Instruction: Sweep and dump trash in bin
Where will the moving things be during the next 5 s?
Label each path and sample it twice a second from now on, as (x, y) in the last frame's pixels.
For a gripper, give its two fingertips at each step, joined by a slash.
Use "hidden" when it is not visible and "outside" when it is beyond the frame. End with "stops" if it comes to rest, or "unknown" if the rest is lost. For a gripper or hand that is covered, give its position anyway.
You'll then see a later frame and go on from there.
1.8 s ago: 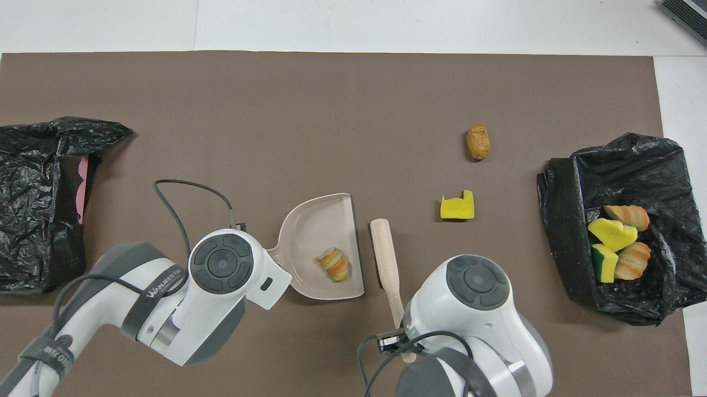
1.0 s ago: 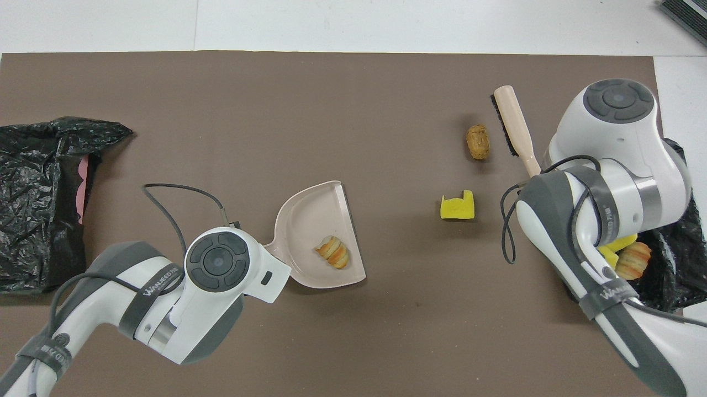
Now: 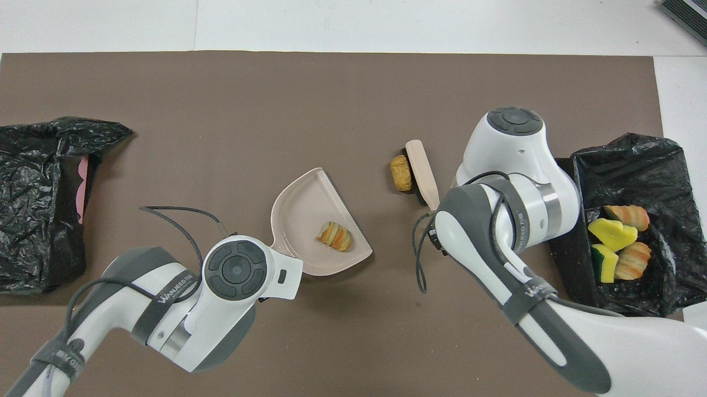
beige dustpan: (312, 228) (312, 228) (314, 232) (318, 238) (325, 249) (329, 253) (329, 255) (314, 239) (295, 222) (240, 183) (139, 172)
beige hand brush: (430, 194) (389, 215) (390, 230) (460, 221) (496, 221) (487, 236) (409, 274) (390, 283) (388, 291) (362, 326) (342, 338)
small striped croissant: (335, 236) (335, 236) (336, 245) (337, 258) (343, 270) (346, 273) (335, 277) (310, 262) (289, 246) (232, 213) (132, 204)
brown oval nugget: (401, 172) (363, 193) (340, 215) (341, 230) (347, 242) (350, 244) (327, 246) (301, 228) (280, 209) (222, 171) (124, 156)
yellow sponge piece: hidden hidden hidden (449, 222) (449, 222) (449, 222) (371, 245) (326, 243) (307, 228) (248, 191) (147, 179)
robot's left gripper: (254, 271)/(247, 258) (253, 272)/(246, 260) (254, 270)/(249, 257) (253, 264)/(249, 250) (258, 273)/(255, 259) (265, 281)/(262, 266) (264, 282)/(261, 267) (250, 264)/(247, 250) (219, 234)/(216, 220) (160, 205)/(158, 190) (53, 190)/(52, 173)
robot's right gripper: (455, 247)/(444, 250) (401, 286)/(389, 291) (427, 309)/(414, 314) (486, 286)/(473, 287) (513, 286)/(500, 287) (477, 313)/(465, 315) (411, 357)/(399, 363) (427, 352)/(415, 357) (401, 374)/(387, 377) outside outside

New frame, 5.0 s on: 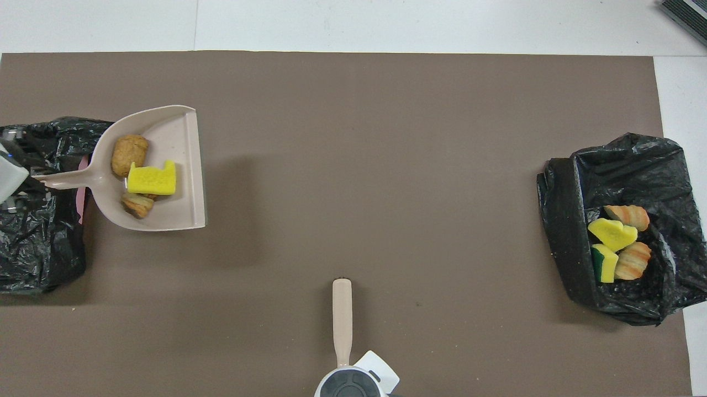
beige dustpan: (145, 171) (43, 184) (10, 204) (6, 206) hidden hidden (4, 201) (17, 200) (139, 178) (226, 165) (280, 162)
small striped croissant: (138, 203) (31, 217) hidden hidden (2, 236) (2, 236) hidden hidden hidden hidden (11, 224)
brown oval nugget: (129, 156) (26, 165) hidden hidden (41, 185) (42, 184) (42, 184) hidden hidden (42, 184) (42, 184)
yellow sponge piece: (152, 179) (43, 192) (2, 205) hidden (13, 218) (15, 218) (18, 218) hidden hidden hidden (36, 212)
robot's left gripper: (59, 190)/(58, 174) outside outside outside outside outside outside outside (60, 235)/(48, 221) (188, 247)/(171, 240) (284, 247)/(266, 245)
robot's right gripper: outside outside (359, 395)/(315, 394) (421, 304)/(374, 292) (482, 253)/(437, 239) (556, 211)/(505, 192) (661, 204)/(595, 191) outside/(634, 177) outside/(673, 175) outside/(656, 195) outside/(653, 200)

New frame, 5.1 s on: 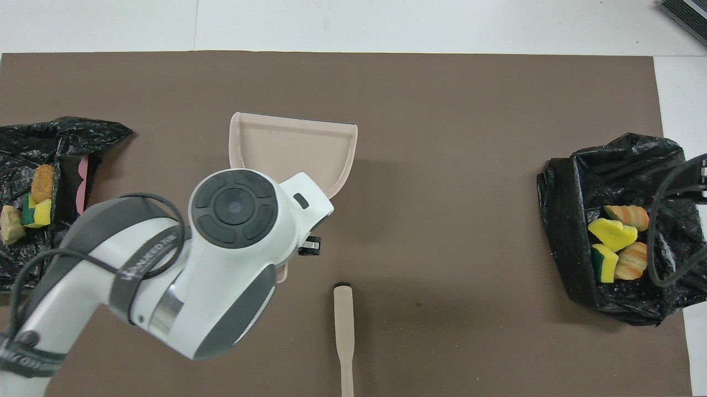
beige dustpan: (292, 162) (318, 172) (340, 172) stops
robot's left gripper: (304, 246)/(288, 245) (344, 240)/(330, 240) (352, 236)/(338, 237) (357, 228)/(318, 232) (321, 206)/(279, 214) (246, 185)/(202, 187) (169, 175)/(122, 173) (114, 174)/(61, 172) (90, 173)/(32, 170) (76, 180)/(16, 175) (75, 185)/(15, 177)

